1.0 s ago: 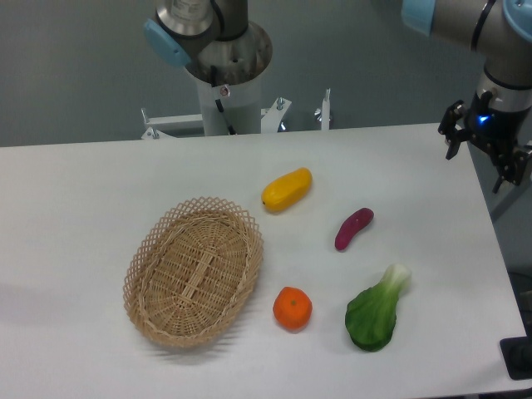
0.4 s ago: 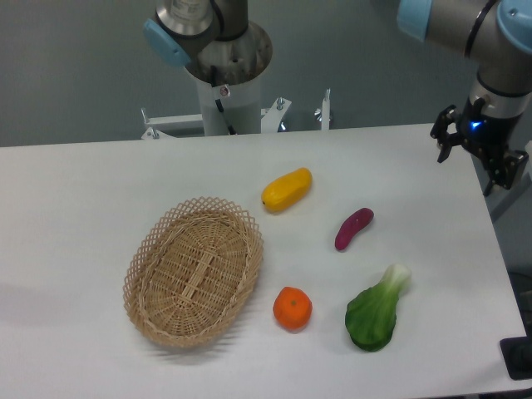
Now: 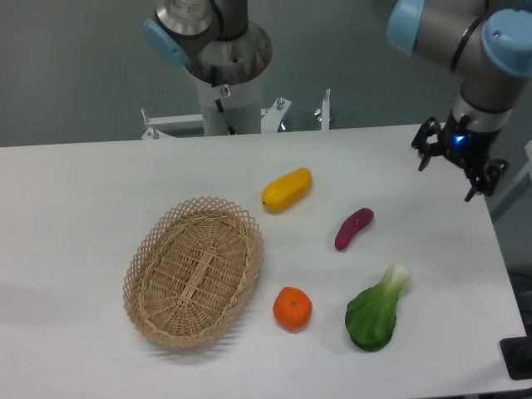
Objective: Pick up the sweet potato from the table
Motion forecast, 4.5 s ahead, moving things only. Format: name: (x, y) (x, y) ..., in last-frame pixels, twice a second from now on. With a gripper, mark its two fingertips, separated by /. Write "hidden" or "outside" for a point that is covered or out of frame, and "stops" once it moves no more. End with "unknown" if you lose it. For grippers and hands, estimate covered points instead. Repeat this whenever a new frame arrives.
purple sweet potato: (353, 228) (353, 228) (353, 228) (353, 228) (353, 228) (354, 231) (375, 235) (407, 237) (415, 240) (423, 243)
gripper: (465, 196)/(423, 168) (433, 221)/(394, 196) (396, 231)/(360, 206) (377, 229)/(344, 203) (368, 231)/(338, 205) (360, 227)/(352, 220) (386, 234)/(377, 228) (423, 230)/(413, 222) (434, 238)/(422, 231) (434, 240)/(422, 234)

